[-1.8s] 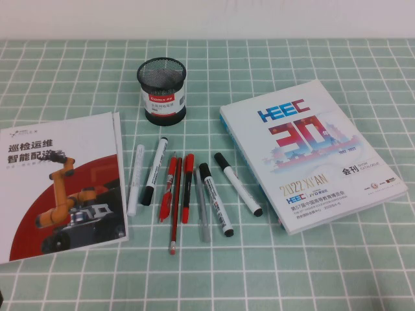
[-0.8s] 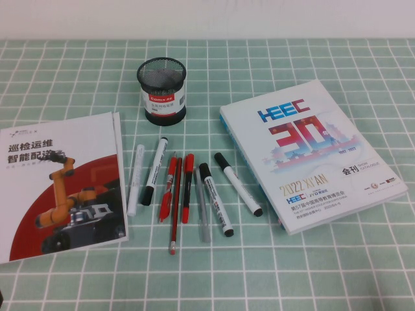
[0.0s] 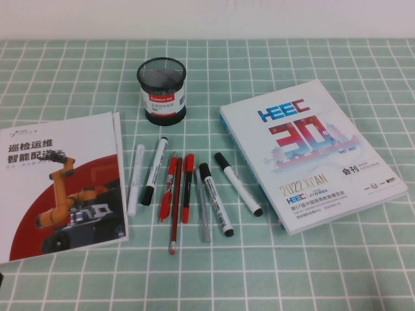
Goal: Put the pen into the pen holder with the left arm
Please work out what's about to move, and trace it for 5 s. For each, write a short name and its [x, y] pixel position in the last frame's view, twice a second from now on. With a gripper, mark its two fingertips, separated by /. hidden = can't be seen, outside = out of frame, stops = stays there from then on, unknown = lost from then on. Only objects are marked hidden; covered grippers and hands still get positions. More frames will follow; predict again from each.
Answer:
robot's left gripper: outside outside [28, 234]/[28, 234] [97, 195]/[97, 195] [138, 173]/[138, 173] [140, 155]/[140, 155] [137, 163]/[152, 168] [125, 160]/[146, 164] [127, 168]/[147, 171] [129, 170]/[147, 173] [135, 174]/[144, 176]

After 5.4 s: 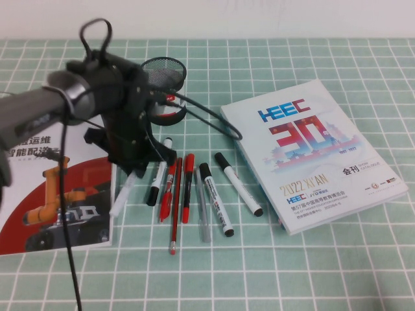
white pen: [130, 183] [143, 88] [149, 35] [146, 46] [152, 59] [164, 74] [168, 80] stops
robot's left gripper: [134, 172]/[140, 173] [155, 62]/[162, 64] [144, 4]/[150, 4] [142, 29]/[148, 29] [143, 45]/[150, 45] [130, 40]/[150, 40] outside [14, 87]/[14, 87] outside outside outside

